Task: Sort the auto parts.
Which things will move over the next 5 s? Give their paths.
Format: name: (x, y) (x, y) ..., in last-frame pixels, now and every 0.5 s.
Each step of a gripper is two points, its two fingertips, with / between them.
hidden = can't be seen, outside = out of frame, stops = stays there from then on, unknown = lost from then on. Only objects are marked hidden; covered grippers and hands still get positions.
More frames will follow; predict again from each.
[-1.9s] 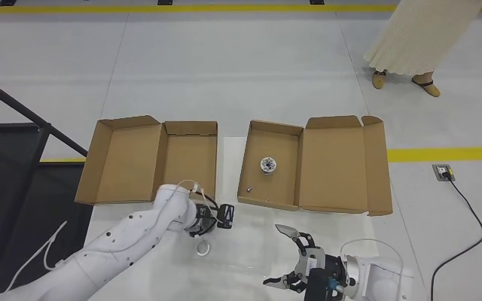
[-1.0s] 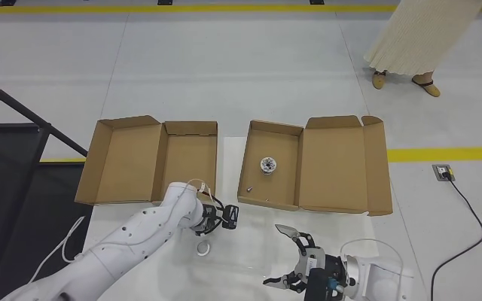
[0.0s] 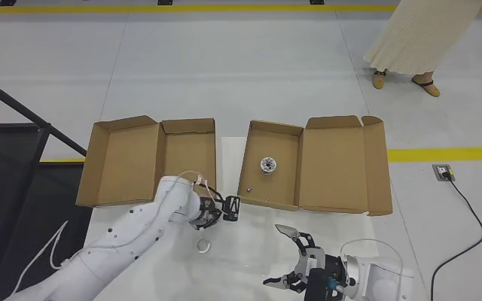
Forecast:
silver metal flange hub: (203, 223) (198, 219) (193, 211) (183, 203) (167, 194) (161, 180) (169, 160) (180, 160) (187, 167) (187, 174) (187, 179)
robot's left gripper: (213, 211)/(212, 220) (214, 209)/(214, 220) (202, 194)/(204, 205) (177, 199)/(180, 211) (162, 185)/(166, 195) (160, 180)/(164, 190) (164, 151)/(168, 159) (181, 153)/(184, 160) (187, 161)/(190, 168) (188, 166)/(190, 174) (188, 173)/(190, 180)

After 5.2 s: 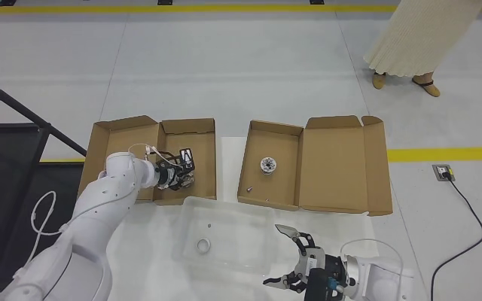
robot's left gripper: (188, 171)/(190, 182) (186, 163)/(191, 180) (193, 152)/(195, 169) (192, 148)/(193, 168) (197, 167)/(194, 192) (200, 178)/(191, 227) (209, 194)/(197, 246) (211, 214)/(197, 260) (208, 212)/(197, 256) (206, 214)/(196, 255) (213, 222)/(202, 261)

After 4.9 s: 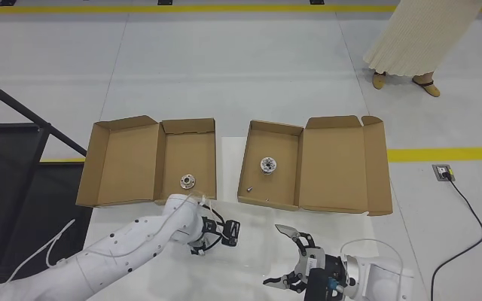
white ring: (203, 245) hidden hidden hidden hidden hidden hidden hidden hidden hidden (161, 187)
robot's left gripper: (211, 220)/(201, 258) (210, 227)/(201, 263) (208, 228)/(203, 258) (208, 229)/(204, 253) (208, 229)/(205, 254) (208, 231)/(206, 250) (211, 228)/(208, 247) (201, 209)/(199, 230) (180, 197)/(181, 218) (169, 185)/(170, 206) (159, 173)/(159, 192)

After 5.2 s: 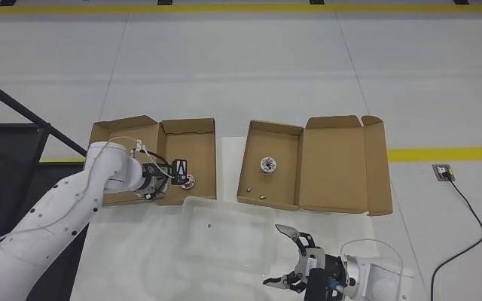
white ring: (161, 187) (168, 181) (176, 176) (183, 178) (185, 180) stops
robot's left gripper: (164, 176)/(163, 194) (165, 176)/(166, 194) (178, 166)/(179, 183) (185, 171)/(185, 187) (184, 172)/(186, 187) (185, 173)/(187, 188) (185, 168)/(188, 191) (184, 164)/(189, 188) (179, 155)/(187, 184) (178, 138)/(189, 171) (176, 130)/(188, 167)

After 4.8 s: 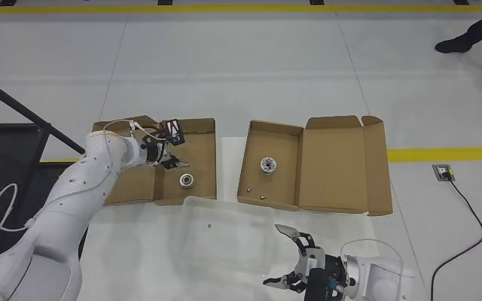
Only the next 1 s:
robot's left gripper: (178, 132)/(189, 168) (167, 129)/(183, 172) (161, 133)/(179, 178)

